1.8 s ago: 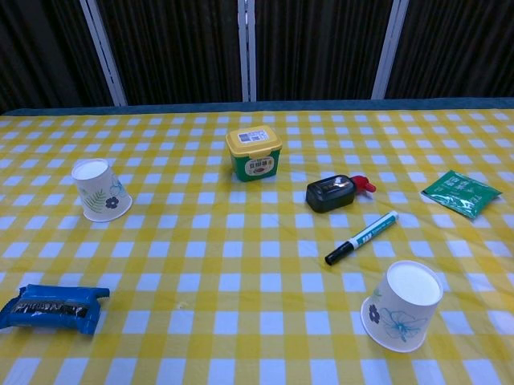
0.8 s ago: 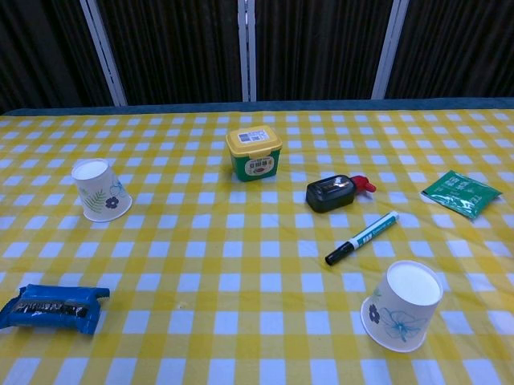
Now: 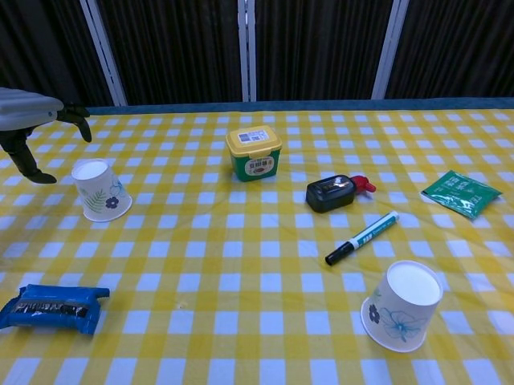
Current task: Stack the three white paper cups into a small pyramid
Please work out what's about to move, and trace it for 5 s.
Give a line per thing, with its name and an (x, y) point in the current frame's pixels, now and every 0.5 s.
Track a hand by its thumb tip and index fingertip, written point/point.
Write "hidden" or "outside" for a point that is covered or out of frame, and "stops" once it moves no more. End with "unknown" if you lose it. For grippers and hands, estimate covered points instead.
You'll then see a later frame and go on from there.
white paper cup with fern and flower print: (101, 190) (104, 189) (124, 170) (210, 221) (290, 272) (329, 296) (337, 301) stops
left robot hand: (55, 180)/(89, 140) (80, 184)/(103, 157) (100, 164)/(123, 136) (183, 212)/(217, 184) (261, 259)/(303, 231) (303, 284)/(337, 254) (283, 281)/(350, 212) outside outside outside outside

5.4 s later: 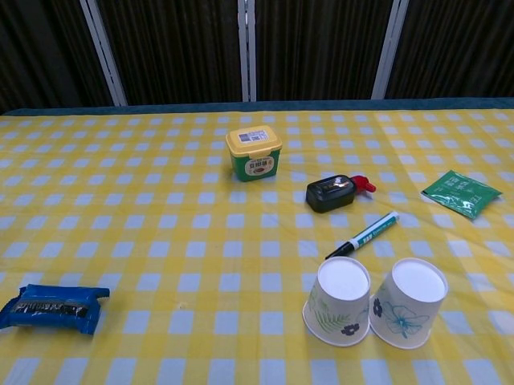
white paper cup with black-marked base: hidden hidden (504, 179) (404, 140) (362, 170) (359, 225) (372, 241) (397, 237) (401, 250) (395, 256) (395, 256)
right robot hand: outside outside outside (437, 140)/(418, 103) (406, 167)/(370, 120) (407, 217)/(362, 172) (418, 234)/(372, 193) (442, 229)/(396, 192) (447, 243)/(398, 203) (443, 251)/(381, 205) (476, 206)/(398, 132)

